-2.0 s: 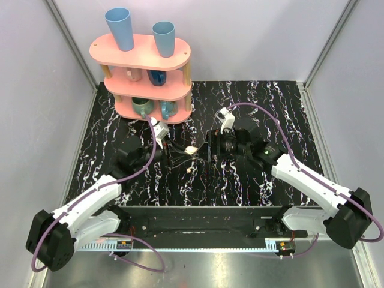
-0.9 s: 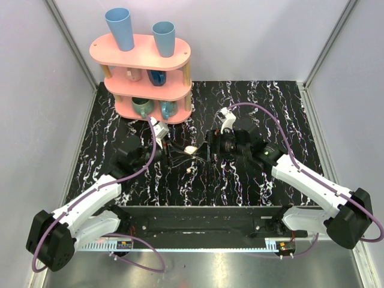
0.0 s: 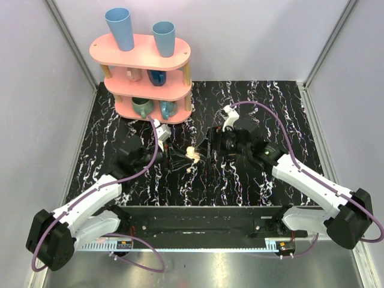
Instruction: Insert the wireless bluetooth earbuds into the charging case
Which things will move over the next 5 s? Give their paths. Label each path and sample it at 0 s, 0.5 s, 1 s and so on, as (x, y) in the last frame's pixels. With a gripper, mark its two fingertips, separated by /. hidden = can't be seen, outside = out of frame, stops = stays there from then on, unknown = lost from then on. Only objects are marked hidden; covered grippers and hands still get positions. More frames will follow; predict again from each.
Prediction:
cream charging case: (193, 154) (193, 153) (181, 149) (172, 146) (166, 145) (166, 145) (167, 145) (167, 145) (166, 145) stops
left gripper: (193, 157)/(193, 161) (193, 156)/(193, 161) (182, 152)/(182, 157) (174, 149)/(174, 154) (168, 148)/(169, 153) (168, 148)/(169, 153) (169, 149)/(170, 153) (169, 149)/(170, 154) (167, 148)/(168, 153) stops
right gripper: (196, 149)/(197, 155) (197, 145)/(200, 151) (208, 137)/(215, 145) (198, 148)/(206, 152) (187, 157)/(195, 161) (182, 165)/(192, 167) (182, 171)/(193, 171) (178, 174)/(189, 173) (175, 175)/(186, 173) (182, 170)/(189, 168) (187, 171)/(192, 168)

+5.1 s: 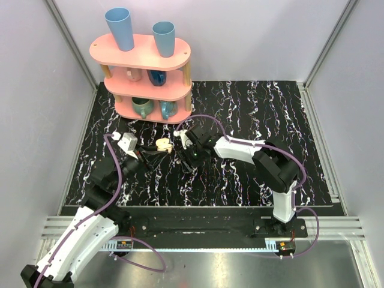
right gripper: (187, 172)/(193, 169) (188, 171)/(193, 168) (189, 170)/(193, 168) (189, 168)/(193, 166) (188, 166)/(193, 164) (184, 161)/(190, 159) (186, 166)/(191, 163) (188, 168)/(193, 165) stops

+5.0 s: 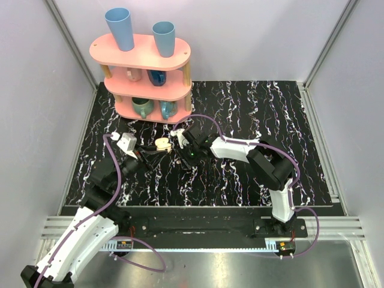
right gripper: (188, 169)/(193, 166) (188, 168)/(193, 165) (188, 166)/(193, 165) (189, 167)/(195, 164) (192, 167)/(198, 165) (195, 171)/(201, 170) (196, 173)/(202, 172) (195, 172)/(201, 171) (195, 172)/(201, 171) (200, 172)/(206, 171) (199, 169)/(205, 168)

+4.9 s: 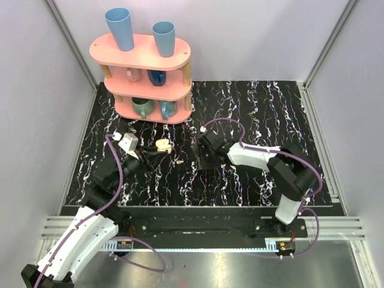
cream charging case: (163, 145) (164, 145) (164, 145) (164, 145) (167, 146) (175, 149) (181, 154) (185, 155) (187, 155) (189, 155) (188, 158)
cream earbud: hidden hidden (200, 167) (200, 167) (202, 158) (203, 150) hidden hidden hidden hidden hidden
left gripper: (166, 149)/(166, 154) (166, 149)/(167, 154) (166, 149)/(167, 154) (166, 149)/(167, 154) (169, 150)/(170, 154) (177, 152)/(177, 157) (183, 156)/(182, 161) (186, 157)/(186, 162) (188, 156)/(187, 162) stops
right gripper: (199, 169)/(205, 169) (200, 168)/(205, 168) (201, 167)/(204, 167) (201, 167)/(204, 167) (203, 158)/(205, 159) (204, 149)/(206, 152) (199, 147)/(201, 150) (194, 148)/(196, 151) (192, 149)/(194, 152) (189, 152)/(191, 155) (188, 156)/(190, 159)

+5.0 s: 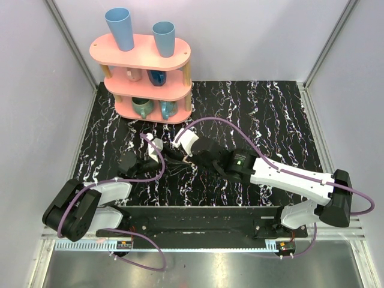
left gripper: (190, 158)/(188, 164) (189, 160)/(188, 167) (188, 161)/(187, 168) (188, 161)/(187, 167) (188, 162)/(187, 168) (188, 162)/(186, 168) (187, 163)/(186, 169) (186, 162)/(185, 169) (185, 160)/(184, 167) (183, 159)/(182, 166) (182, 158)/(181, 165)
right gripper: (188, 156)/(190, 159) (185, 160)/(187, 163) (185, 161)/(187, 164) (185, 161)/(187, 164) (187, 162)/(189, 165) (188, 162)/(190, 165) (186, 164)/(188, 167) (184, 164)/(186, 167) (181, 163)/(183, 166) stops

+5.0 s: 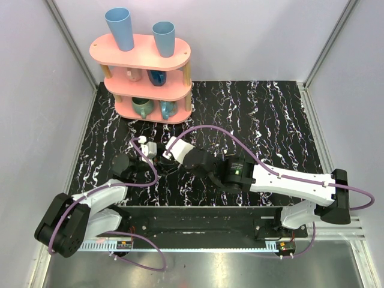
left gripper: (182, 158)/(181, 165) (186, 158)/(185, 164) (190, 157)/(189, 164) (190, 157)/(189, 163) (190, 157)/(189, 163) (190, 157)/(188, 163) (190, 156)/(188, 163) (190, 156)/(188, 163) (190, 156)/(188, 163) (189, 156)/(188, 162) (186, 155)/(185, 161)
right gripper: (182, 161)/(184, 164) (186, 157)/(189, 161) (192, 152)/(195, 157) (206, 152)/(210, 159) (200, 155)/(206, 164) (199, 155)/(204, 166) (197, 155)/(203, 166) (197, 155)/(203, 167) (196, 155)/(203, 166) (198, 154)/(204, 164) (204, 148)/(209, 158)

